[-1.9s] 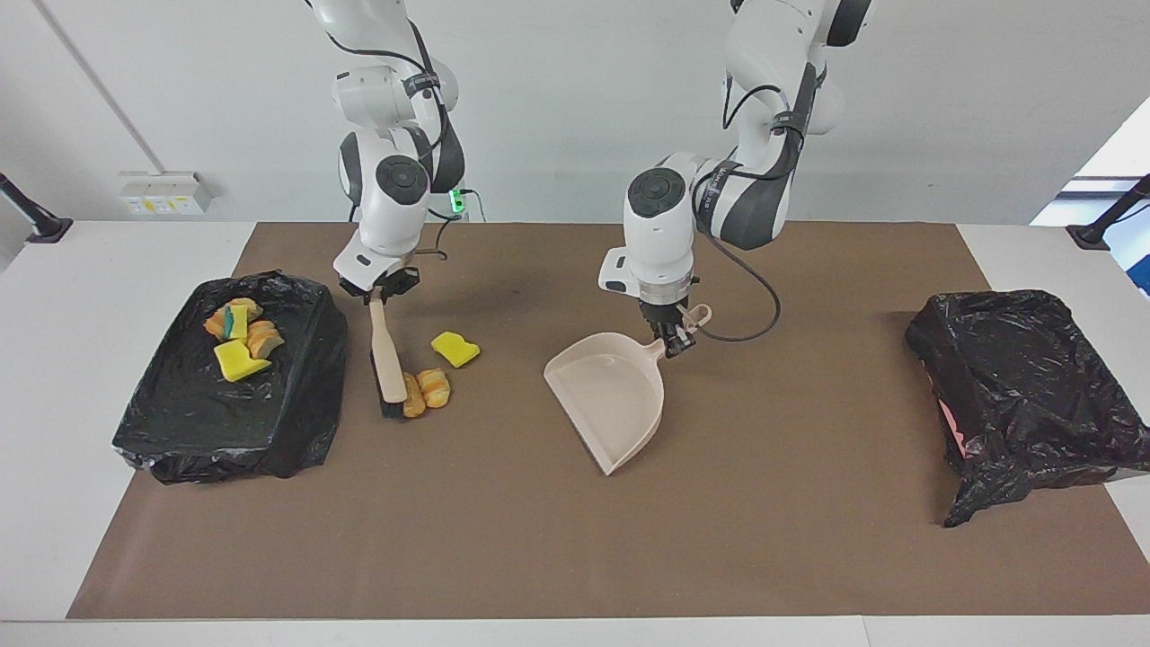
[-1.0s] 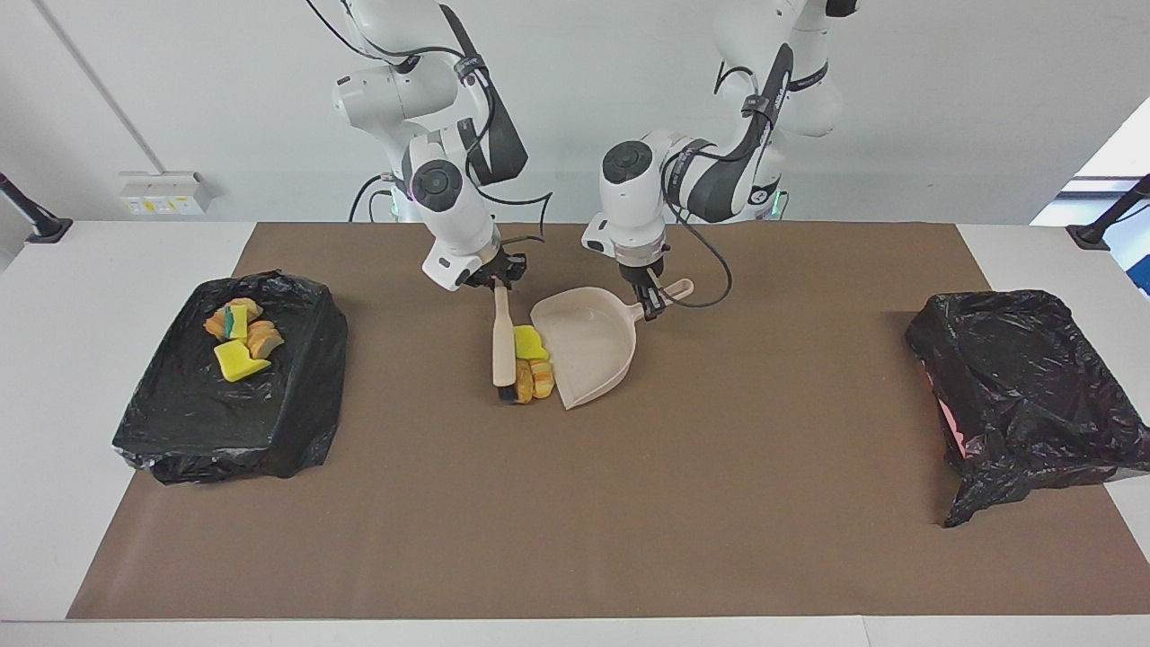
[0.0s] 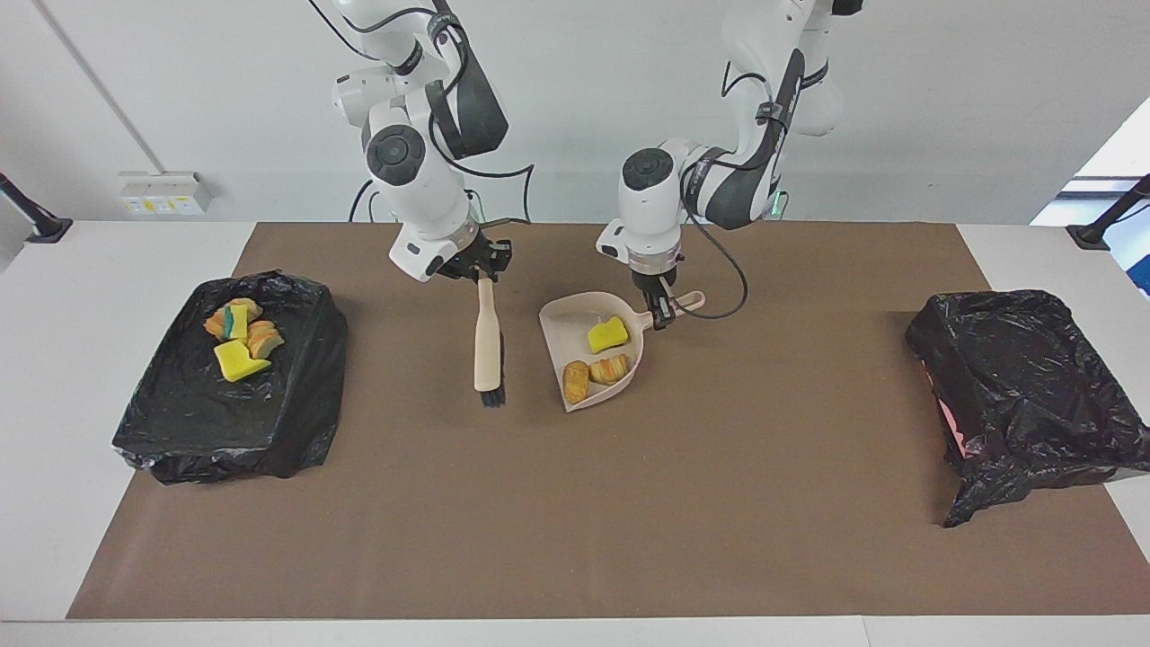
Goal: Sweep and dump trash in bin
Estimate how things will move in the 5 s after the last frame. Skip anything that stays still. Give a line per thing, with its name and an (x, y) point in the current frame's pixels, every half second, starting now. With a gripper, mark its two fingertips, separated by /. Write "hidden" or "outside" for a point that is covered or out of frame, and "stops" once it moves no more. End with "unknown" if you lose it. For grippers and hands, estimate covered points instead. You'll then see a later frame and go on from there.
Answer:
beige hand brush: (487, 336) (493, 330) (524, 297) (554, 288) stops
beige dustpan: (598, 347) (620, 351) (670, 358) (754, 358) (868, 353) (992, 347) (1080, 345) (1111, 328) (1121, 315) (1125, 313) (1087, 330)
yellow sponge piece: (607, 334) (628, 340) (677, 345) (760, 345) (870, 339) (993, 332) (1074, 328) (1060, 322) (1025, 334) (1024, 334) hidden
oval bread roll: (575, 381) (594, 387) (646, 396) (734, 397) (861, 391) (997, 384) (1077, 384) (1081, 374) (1027, 384) (1027, 382) hidden
striped croissant piece: (609, 370) (628, 376) (682, 383) (770, 386) (894, 380) (1031, 372) (1117, 370) (1119, 363) (1057, 372) (1063, 380) hidden
robot's left gripper: (653, 316)/(658, 328) (673, 324)/(677, 336) (721, 328)/(728, 341) (805, 330)/(812, 344) (930, 320)/(943, 334) (1063, 309)/(1081, 321) outside outside outside outside outside
robot's right gripper: (481, 281)/(494, 278) (479, 281)/(493, 281) (520, 241)/(533, 241) (555, 237)/(567, 238) (560, 249)/(572, 249) (551, 250)/(592, 249) (509, 253)/(557, 256) (432, 263)/(485, 268) (333, 254)/(391, 262) (276, 215)/(338, 224) (262, 205)/(323, 213)

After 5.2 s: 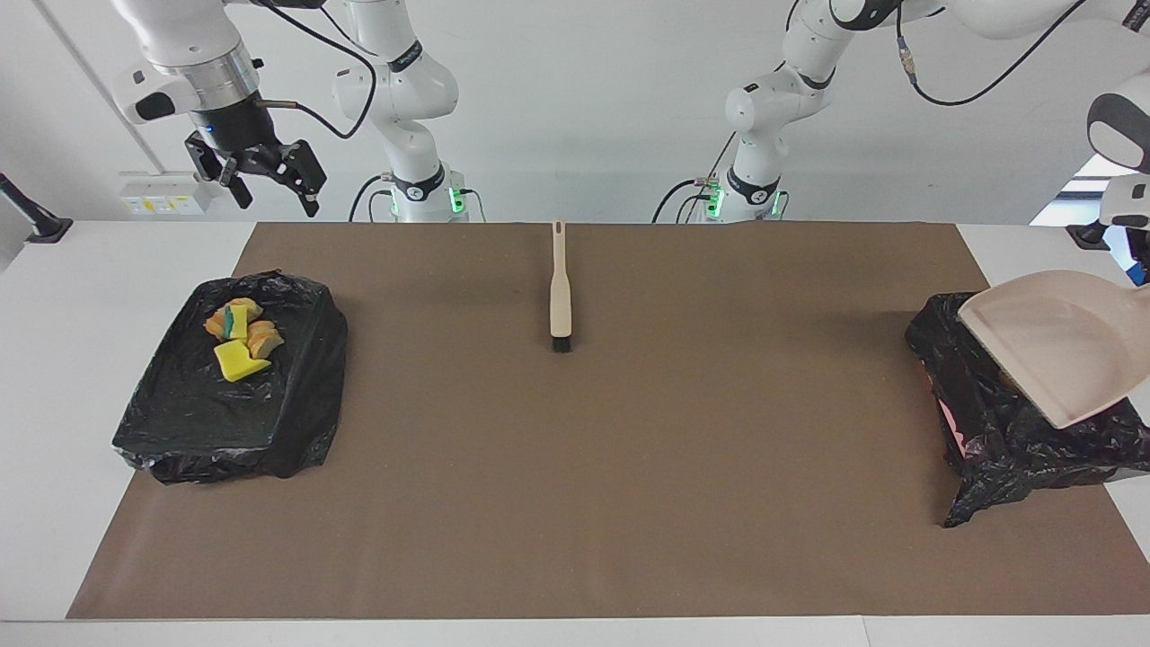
beige dustpan: (1066, 340) (923, 376) (796, 407) (693, 426) (621, 436) (577, 450) stops
robot's left gripper: outside (970, 310)/(989, 321) (818, 335)/(837, 342) (678, 353)/(696, 355) (609, 366)/(627, 367) (567, 381)/(584, 382) (571, 385)/(589, 386) (566, 385)/(603, 387) (622, 377)/(676, 376) (742, 332)/(802, 332) (815, 225)/(879, 228)

